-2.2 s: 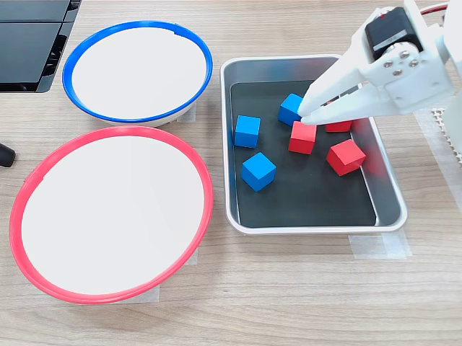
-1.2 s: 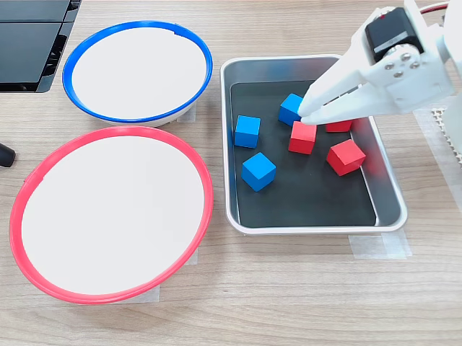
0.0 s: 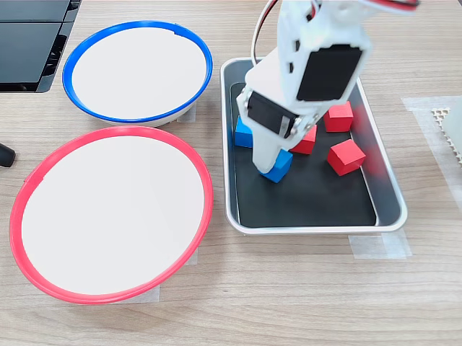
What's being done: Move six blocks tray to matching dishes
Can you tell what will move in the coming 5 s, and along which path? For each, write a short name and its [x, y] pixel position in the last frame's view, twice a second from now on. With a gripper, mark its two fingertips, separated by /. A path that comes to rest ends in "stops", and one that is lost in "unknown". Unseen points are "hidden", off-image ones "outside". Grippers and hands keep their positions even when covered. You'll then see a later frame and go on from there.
blue cube: [276, 164] [223, 133] [171, 102] [129, 76] [129, 76] [127, 76] [121, 74] stops
blue cube: [247, 132] [247, 132] [247, 132] [247, 132] [243, 119] [211, 65] [149, 81] [149, 81] [149, 81] hidden hidden
red cube: [302, 138] [302, 138] [302, 138] [302, 138] [302, 138] [302, 138] [302, 138] [302, 138] [281, 139] [171, 143] [93, 181]
gripper: [276, 160]/[269, 167] [175, 44]/[165, 47] [179, 55]/[177, 58] [266, 98]/[265, 119] [251, 128]/[251, 139] [201, 48]/[197, 56] [201, 42]/[198, 48] [320, 108]/[318, 126] [301, 120]/[298, 139] [223, 108]/[215, 115] [133, 151]/[103, 163]

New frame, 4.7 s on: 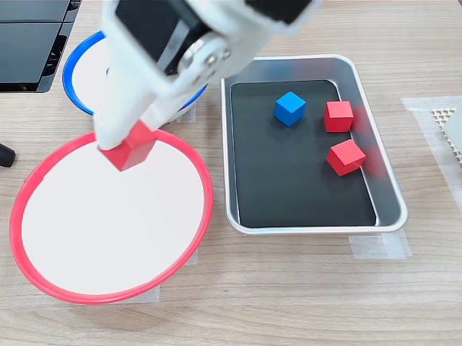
blue cube: [289, 109] [289, 109] [290, 109] [278, 108] [220, 103] [161, 98] [126, 95] stops
red cube: [128, 145] [90, 195] [125, 205] [125, 205] [125, 205] [125, 205] [125, 205] [125, 205] [125, 205] [125, 205] [110, 218]
red cube: [346, 157] [346, 157] [346, 157] [346, 157] [346, 157] [346, 157] [346, 157] [346, 157] [334, 151] [228, 159] [137, 191]
gripper: [141, 131]/[127, 136] [180, 120]/[177, 121] [295, 72]/[285, 82] [300, 100]/[283, 116] [230, 63]/[221, 66] [154, 22]/[127, 19] [284, 117]/[284, 119] [347, 126]/[365, 149] [334, 144]/[347, 163] [217, 135]/[213, 145] [183, 139]/[169, 157]

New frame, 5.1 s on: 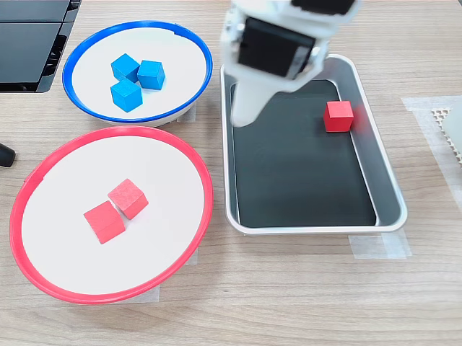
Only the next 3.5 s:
red cube: [105, 222] [105, 222] [105, 222] [105, 222] [104, 222] [101, 222] [98, 221] [95, 219]
red cube: [128, 199] [128, 199] [128, 199] [128, 199] [115, 194] [106, 191] stops
red cube: [338, 117] [338, 117] [338, 117] [274, 113] [185, 193] [137, 245] [127, 240] [118, 236]
gripper: [216, 129]/[213, 135] [317, 82]/[322, 106] [331, 109]/[338, 131] [311, 110]/[312, 118] [144, 100]/[127, 107] [220, 98]/[219, 99] [294, 96]/[294, 95] [310, 104]/[310, 103]

